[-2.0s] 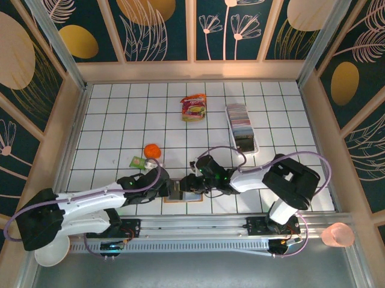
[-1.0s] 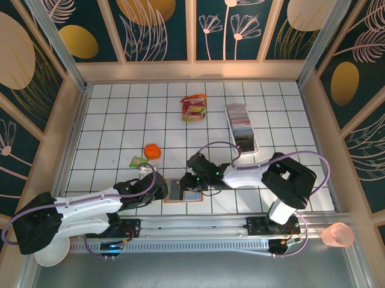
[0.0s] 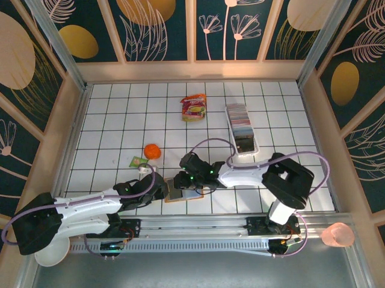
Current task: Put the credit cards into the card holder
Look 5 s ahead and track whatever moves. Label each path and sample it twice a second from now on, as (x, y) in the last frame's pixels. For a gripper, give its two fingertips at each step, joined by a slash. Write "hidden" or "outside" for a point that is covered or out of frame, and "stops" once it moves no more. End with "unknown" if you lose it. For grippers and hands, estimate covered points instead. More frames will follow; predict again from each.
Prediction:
robot's left gripper: (161, 189)/(166, 188) (160, 188)/(169, 187) (161, 189)/(167, 187) (163, 188)/(167, 187) (162, 188)/(166, 187) (157, 187)/(159, 187) (146, 183)/(148, 182) (141, 180)/(147, 177) (157, 185)/(167, 182) (162, 188)/(173, 186) (162, 188)/(173, 185)
robot's right gripper: (176, 184)/(182, 185) (190, 188)/(197, 188) (190, 193)/(197, 193) (180, 190)/(188, 190) (177, 187)/(184, 188) (169, 186)/(176, 187) (160, 186)/(166, 187) (160, 162)/(166, 160) (227, 127)/(240, 111) (247, 139)/(250, 119) (246, 141)/(245, 121)

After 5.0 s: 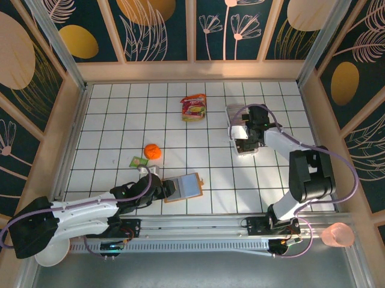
black credit card: (244, 143) hidden hidden hidden hidden hidden hidden hidden (225, 134) (209, 167) (193, 175)
robot's right gripper: (246, 142)/(245, 122) (245, 144)/(243, 124) (244, 139)/(242, 124) (243, 135)/(242, 128) (243, 132)/(243, 132) (244, 135)/(244, 135) (246, 130)/(246, 130) (244, 132)/(244, 132) (230, 132)/(230, 132) (212, 164)/(212, 164) (195, 176)/(195, 176)

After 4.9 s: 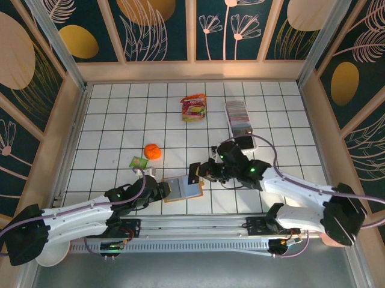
black credit card: (194, 173) (188, 179) (184, 183) (184, 184) (184, 186) (182, 188) (180, 189) (175, 189) stops
robot's right gripper: (197, 173)/(197, 173) (189, 181)/(189, 181) (186, 182)/(186, 182) (187, 184)/(187, 184) (188, 185)/(188, 185) (185, 187)/(186, 187) (184, 189)/(184, 189) (177, 188)/(177, 188) (175, 188)/(179, 189) (180, 184)/(180, 184) (181, 189)/(181, 189)

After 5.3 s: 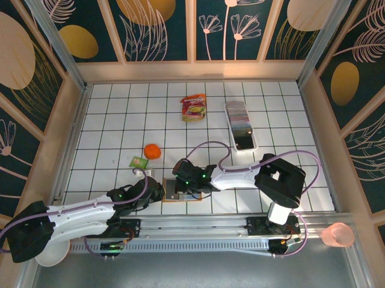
robot's left gripper: (162, 190)/(162, 190) (162, 190)/(162, 190) (161, 190)/(163, 190) (162, 190)/(163, 190) (162, 191)/(163, 190) (162, 191)/(162, 190) (162, 191)/(162, 190) (160, 191)/(162, 190) (155, 187)/(163, 186) stops
robot's right gripper: (179, 189)/(179, 189) (180, 180)/(181, 180) (188, 186)/(193, 186) (185, 189)/(192, 189) (177, 188)/(184, 189) (168, 187)/(175, 188) (159, 180)/(166, 181) (170, 167)/(178, 163) (225, 127)/(230, 113) (248, 132)/(248, 121) (243, 129)/(242, 122)

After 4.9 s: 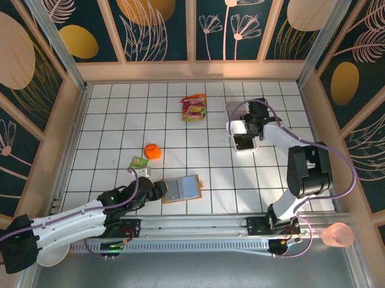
black credit card: hidden hidden hidden hidden hidden hidden hidden hidden (202, 157) (192, 180) (187, 185)
robot's right gripper: (243, 130)/(242, 122) (243, 132)/(242, 121) (240, 137)/(238, 125) (240, 133)/(239, 126) (241, 131)/(240, 127) (242, 130)/(241, 128) (243, 130)/(243, 130) (224, 126)/(224, 126) (204, 169)/(204, 169) (192, 179)/(192, 179) (188, 184)/(188, 184)

